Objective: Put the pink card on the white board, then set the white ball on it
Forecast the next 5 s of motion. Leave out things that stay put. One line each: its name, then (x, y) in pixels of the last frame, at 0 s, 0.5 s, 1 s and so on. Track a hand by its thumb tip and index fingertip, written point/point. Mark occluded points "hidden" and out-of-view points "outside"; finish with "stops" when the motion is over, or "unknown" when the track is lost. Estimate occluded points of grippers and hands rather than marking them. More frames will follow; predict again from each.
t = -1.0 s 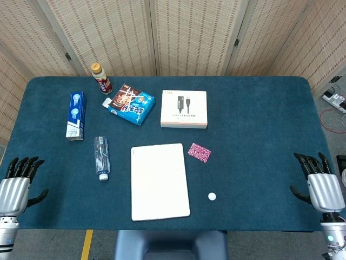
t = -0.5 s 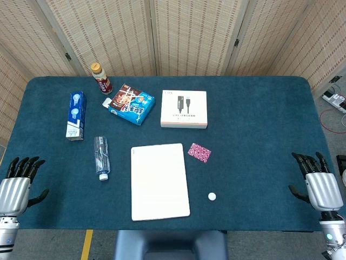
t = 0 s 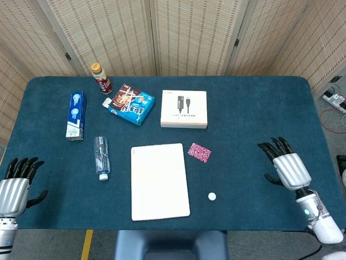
pink patterned card: (200, 153) (200, 153) (200, 153) (200, 153) (200, 153) (200, 153) (200, 153) (198, 152) (182, 165) (167, 170) (162, 173)
left robot hand: (47, 191)/(44, 162) (44, 192)/(41, 164) (44, 193)/(41, 165) (42, 195)/(39, 167) stops
right robot hand: (265, 174)/(258, 144) (231, 167)/(214, 142) (213, 162)/(199, 145) (207, 159)/(192, 146) (203, 158)/(189, 145) (202, 157)/(188, 145) (202, 157)/(188, 145) (201, 156)/(187, 144) (182, 169)/(168, 159) (173, 175)/(159, 166) (184, 178)/(168, 167)

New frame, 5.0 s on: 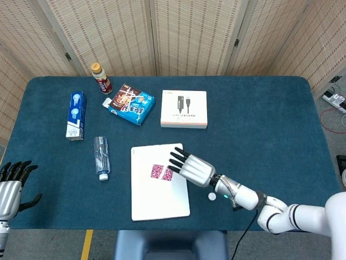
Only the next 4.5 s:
small white ball: (212, 197) (212, 197) (212, 197) (212, 197) (212, 197) (212, 196) (211, 196) hidden hidden (165, 172)
right robot hand: (184, 178)/(168, 167) (207, 196)/(192, 187) (212, 198)/(201, 191) (212, 198)/(201, 190) (211, 198)/(201, 190) (210, 197)/(200, 190) (205, 193)/(195, 187) (182, 178)/(172, 171) (168, 174)/(158, 166) (164, 172)/(151, 161)

